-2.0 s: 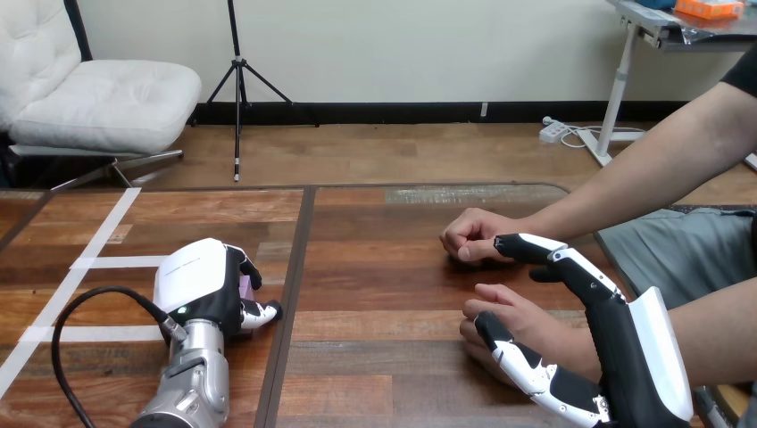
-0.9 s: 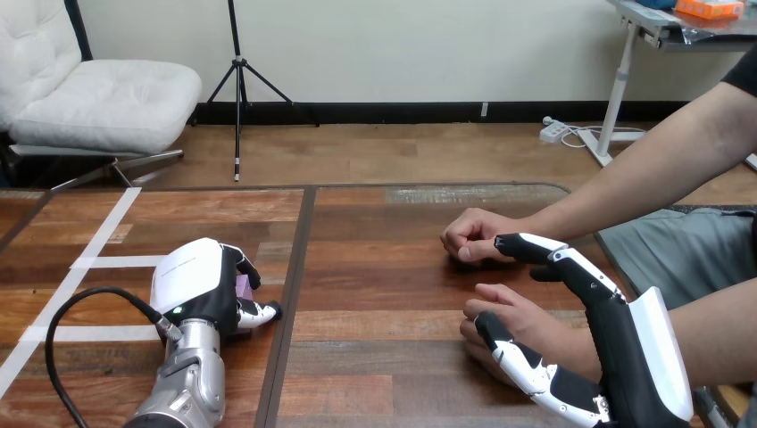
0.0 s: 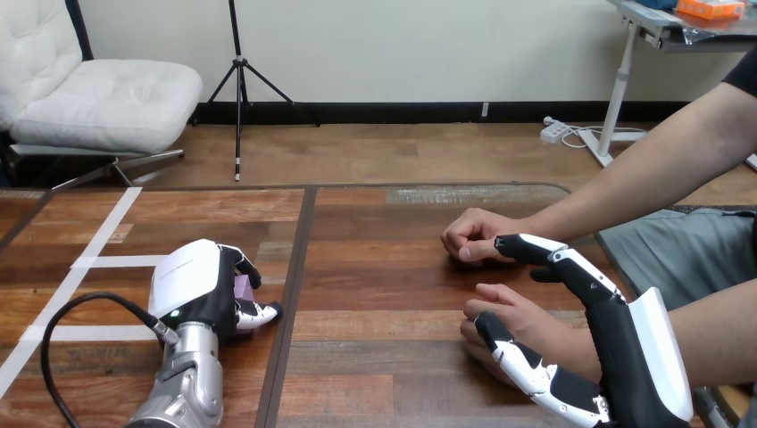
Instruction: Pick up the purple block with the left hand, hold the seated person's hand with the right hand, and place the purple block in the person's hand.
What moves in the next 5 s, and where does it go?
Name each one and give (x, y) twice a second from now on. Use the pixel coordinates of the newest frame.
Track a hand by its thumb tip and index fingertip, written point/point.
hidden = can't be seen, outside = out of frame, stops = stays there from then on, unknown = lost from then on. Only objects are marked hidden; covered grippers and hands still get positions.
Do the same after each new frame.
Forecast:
purple block: (232, 287) (232, 287) (234, 288) (238, 287) (241, 285) (251, 278) (255, 267) (263, 258) (275, 255) (285, 257) (291, 253)
left robot hand: (279, 309)/(257, 284) (279, 309)/(258, 284) (280, 309)/(260, 284) (282, 307)/(263, 281) (285, 303)/(265, 278) (296, 293)/(274, 266) (303, 281)/(279, 252) (313, 270)/(287, 241) (326, 267)/(299, 237) (338, 267)/(310, 238) (344, 264)/(316, 233)
right robot hand: (480, 319)/(496, 242) (480, 319)/(496, 242) (480, 319)/(496, 242) (480, 319)/(496, 242) (480, 319)/(496, 242) (480, 318)/(496, 242) (480, 318)/(496, 242) (480, 317)/(496, 242) (482, 315)/(498, 241) (485, 317)/(502, 242) (490, 341)/(503, 247)

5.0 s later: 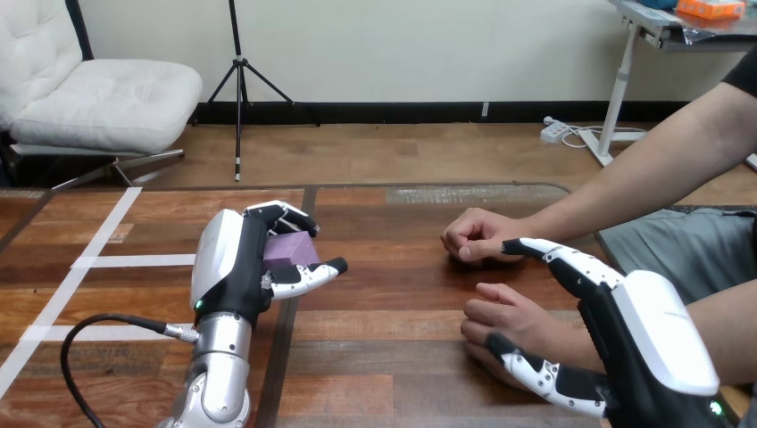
purple block: (291, 253) (298, 252) (307, 259) (315, 261) (320, 258) stops
left robot hand: (344, 264)/(316, 233) (354, 262)/(325, 229) (363, 270)/(335, 235) (372, 272)/(344, 237) (379, 269)/(351, 232) (381, 271)/(354, 233) (382, 277)/(355, 239) (381, 276)/(353, 238) (380, 275)/(352, 238) stops
right robot hand: (490, 341)/(503, 247) (520, 367)/(528, 251) (551, 382)/(549, 264) (569, 387)/(560, 271) (581, 394)/(559, 283) (589, 401)/(558, 292) (594, 402)/(559, 296) (592, 412)/(559, 307) (594, 419)/(563, 317) (604, 413)/(572, 317) (607, 413)/(577, 320)

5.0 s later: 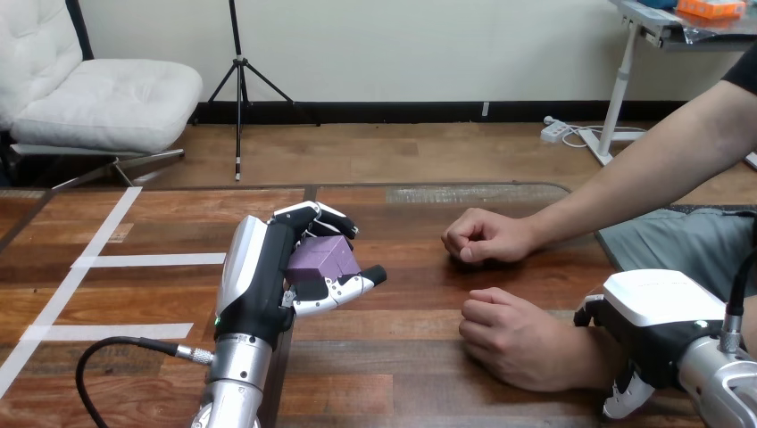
right robot hand: (607, 413)/(577, 320) (612, 414)/(586, 322) (616, 416)/(593, 323) (619, 417)/(597, 324) (619, 413)/(598, 324) (617, 407)/(600, 324) (611, 400)/(598, 322) (601, 393)/(593, 320) (598, 391)/(591, 319) stops
human hand (nearer) on the right: (472, 293)/(465, 310) (473, 293)/(466, 309) (473, 293)/(467, 309) (473, 293)/(468, 309) (475, 293)/(469, 308) (476, 292)/(470, 307) (476, 291)/(468, 307) (470, 288)/(461, 303) (468, 286)/(456, 300) stops

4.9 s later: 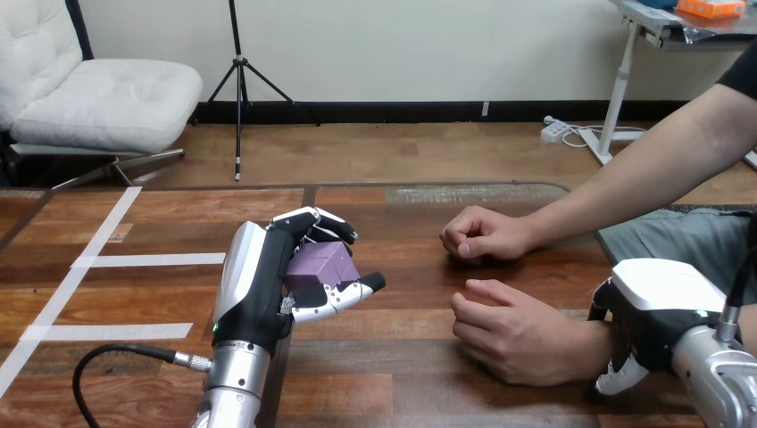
purple block: (322, 268) (324, 268) (327, 268) (328, 268) (330, 268) (331, 268) (334, 267) (345, 266) (370, 270) (385, 272) (391, 273)
left robot hand: (382, 279)/(354, 239) (385, 280)/(356, 239) (387, 280)/(359, 239) (389, 280)/(360, 239) (390, 280)/(361, 239) (391, 279)/(363, 239) (394, 279)/(366, 238) (406, 280)/(380, 237) (435, 288)/(410, 239) (447, 296)/(426, 241) (452, 300)/(434, 241)
right robot hand: (597, 388)/(591, 317) (595, 382)/(592, 312) (592, 376)/(593, 308) (588, 366)/(590, 298) (583, 356)/(585, 287) (579, 349)/(582, 280) (578, 346)/(579, 277) (573, 344)/(575, 273) (565, 339)/(566, 266) (551, 333)/(549, 259) (538, 329)/(534, 255)
human hand (nearer) on the right: (467, 284)/(453, 299) (463, 279)/(448, 295) (459, 275)/(443, 291) (452, 264)/(427, 289) (450, 254)/(407, 296) (455, 256)/(391, 305) (456, 267)/(384, 313) (451, 271)/(380, 316) (444, 268)/(375, 327) (438, 279)/(376, 334) (434, 288)/(376, 337)

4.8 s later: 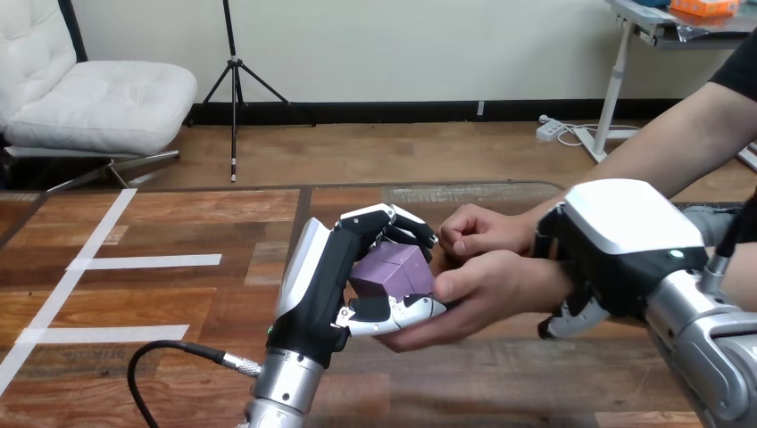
left robot hand: (452, 300)/(434, 241) (452, 300)/(434, 241) (452, 300)/(433, 240) (459, 298)/(434, 240) (461, 296)/(436, 241) (461, 293)/(436, 241) (463, 294)/(438, 241) (464, 296)/(440, 241) stops
right robot hand: (542, 330)/(538, 255) (533, 327)/(528, 253) (525, 325)/(518, 251) (520, 325)/(513, 251) (519, 329)/(512, 253) (519, 330)/(511, 253) (519, 329)/(511, 253) (519, 329)/(510, 253) (519, 329)/(510, 253) (518, 329)/(509, 253) (519, 329)/(504, 251)
human hand (nearer) on the right: (435, 288)/(377, 337) (433, 288)/(374, 337) (430, 288)/(370, 338) (429, 281)/(368, 338) (432, 270)/(369, 339) (428, 258)/(369, 339) (417, 255)/(370, 340) (405, 253)/(371, 341) (394, 251)/(373, 342) stops

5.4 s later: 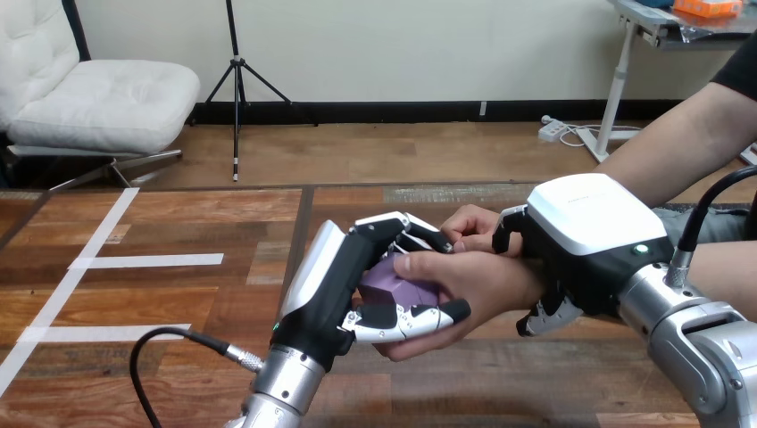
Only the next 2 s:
purple block: (400, 284) (408, 293) stops
left robot hand: (468, 307)/(451, 248) (481, 326)/(461, 231) (490, 332)/(446, 194) (485, 332)/(441, 184) (483, 332)/(438, 177)
right robot hand: (520, 328)/(498, 248) (517, 335)/(491, 245) (522, 341)/(492, 235) (509, 338)/(497, 220) (502, 337)/(500, 210)
human hand (nearer) on the right: (395, 265)/(377, 346) (401, 272)/(386, 356) (407, 280)/(390, 362) (408, 277)/(387, 355) (408, 274)/(386, 351)

